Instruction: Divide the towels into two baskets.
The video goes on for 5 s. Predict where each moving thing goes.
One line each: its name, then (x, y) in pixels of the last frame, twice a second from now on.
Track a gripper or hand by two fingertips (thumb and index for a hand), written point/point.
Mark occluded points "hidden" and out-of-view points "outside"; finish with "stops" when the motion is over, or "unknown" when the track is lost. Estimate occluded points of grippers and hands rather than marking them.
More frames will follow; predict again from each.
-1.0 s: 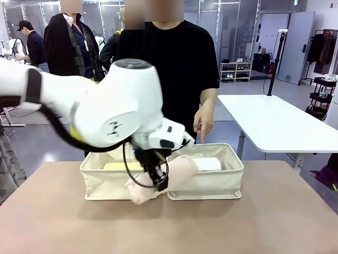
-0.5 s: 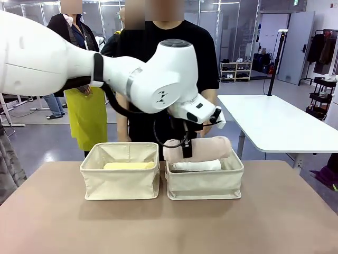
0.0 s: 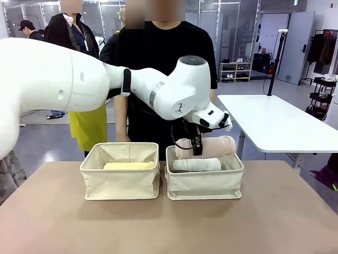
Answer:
rolled pink towel: (205, 148) (203, 154) (197, 159) (194, 161) stops
human hand on the left: (130, 152)/(126, 161) (129, 152)/(125, 161) (127, 152)/(123, 162) (124, 153)/(120, 162) (122, 153)/(118, 162) (121, 153)/(117, 162) (123, 153)/(119, 162) stops
human hand on the right: (198, 147)/(202, 157) outside outside outside outside outside (183, 153)/(187, 162) stops
robot's left gripper: (196, 153)/(195, 145) (196, 159)/(195, 150) (193, 162)/(191, 146) (194, 161)/(191, 142) (194, 161)/(191, 142) (194, 161)/(191, 142) (196, 159)/(191, 140) (186, 146)/(172, 132) (133, 146)/(118, 144) (67, 150)/(58, 160) (14, 170)/(8, 187)

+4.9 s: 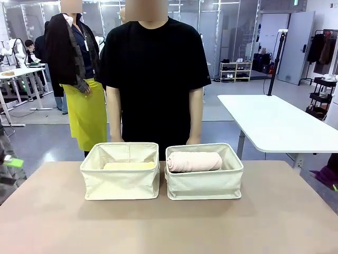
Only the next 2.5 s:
robot's left gripper: (22, 166)/(16, 182) outside outside stops

